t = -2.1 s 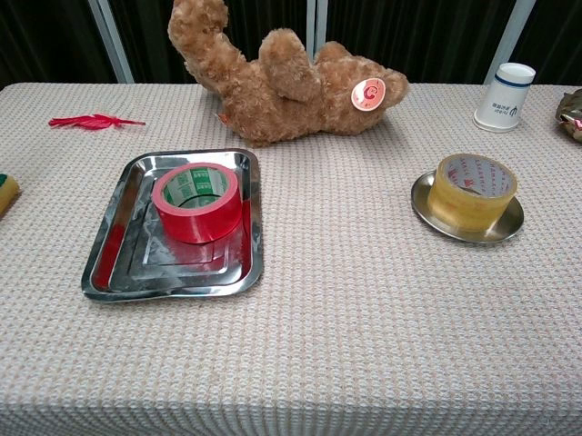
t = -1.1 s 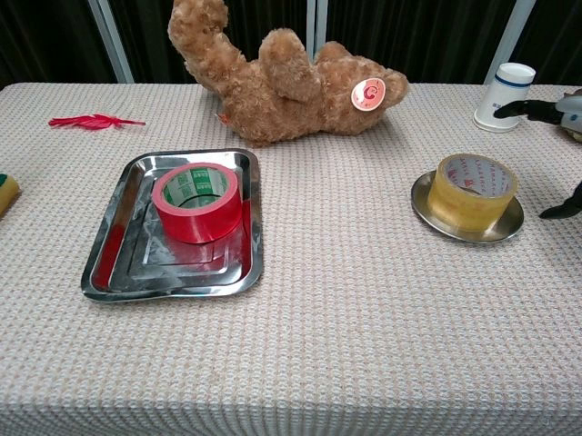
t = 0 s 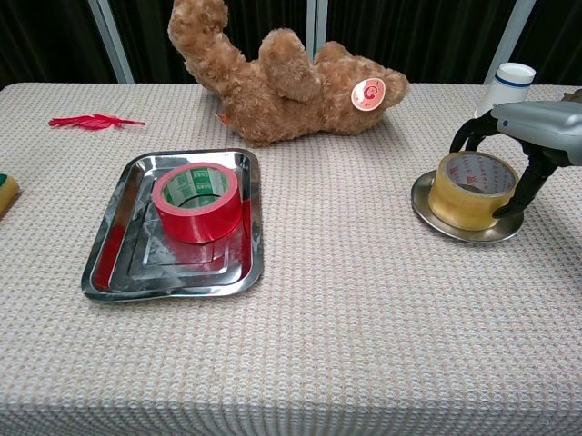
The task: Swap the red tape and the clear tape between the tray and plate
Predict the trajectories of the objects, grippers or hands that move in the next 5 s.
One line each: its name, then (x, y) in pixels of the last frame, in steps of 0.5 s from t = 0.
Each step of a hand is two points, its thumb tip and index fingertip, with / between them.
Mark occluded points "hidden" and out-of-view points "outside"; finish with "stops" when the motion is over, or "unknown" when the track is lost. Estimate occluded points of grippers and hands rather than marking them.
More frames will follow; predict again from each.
clear yellowish tape roll: (473, 191) (448, 162) (356, 232) (343, 259) stops
red tape roll: (197, 203) (197, 203) (197, 203) (197, 203) (197, 203) (197, 203) (197, 202) (196, 201) (232, 164) (304, 153) (331, 164)
left robot hand: outside outside outside outside outside (131, 209)/(190, 106) (174, 231)/(240, 146) (178, 232)/(242, 164) (215, 198)/(278, 130) (284, 183)/(347, 124) (307, 188)/(376, 117)
right robot hand: (495, 215)/(452, 152) (474, 190)/(425, 116) (390, 261)/(322, 185) (394, 266)/(316, 171) (457, 190)/(388, 66) outside outside outside outside outside outside

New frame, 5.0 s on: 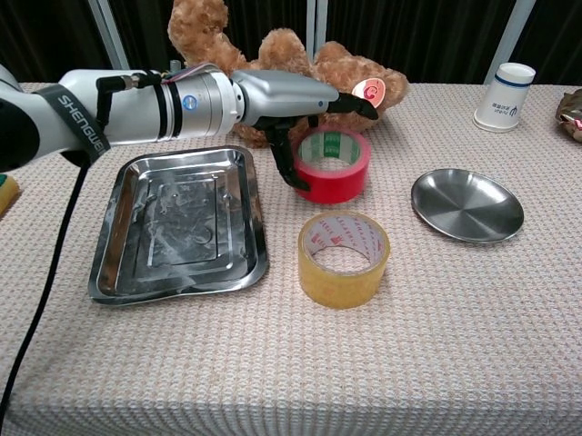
clear yellowish tape roll: (344, 260) (344, 260) (344, 260) (344, 260) (343, 259) (337, 249) (283, 217) (180, 201) (172, 200) stops
left robot hand: (307, 188)/(376, 117) (266, 193)/(338, 111) (271, 252)/(389, 156) (283, 283)/(407, 218) (294, 297)/(414, 247) (300, 282)/(395, 244) (252, 251)/(339, 205) (157, 233)/(232, 176) (136, 224)/(213, 153) (72, 200)/(136, 103) outside

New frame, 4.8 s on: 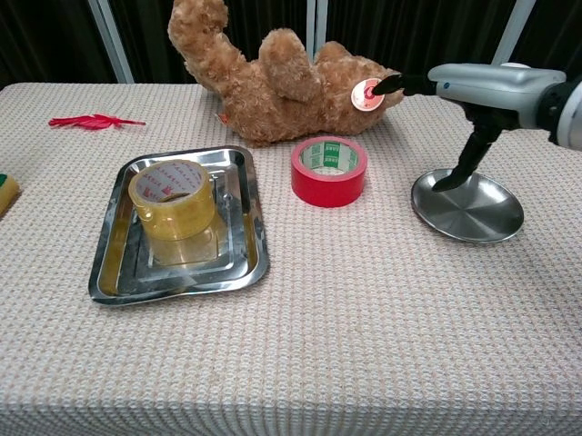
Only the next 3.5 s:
red tape roll: (328, 172) (328, 172) (328, 172) (328, 170) (381, 149) (457, 166) (468, 190) (467, 197)
right robot hand: (435, 189)/(374, 92) (362, 200)/(312, 117) (347, 208)/(302, 130) (337, 203)/(296, 123) (388, 184)/(346, 91) (464, 205)/(421, 106) (478, 225)/(436, 129) (484, 223)/(439, 126)

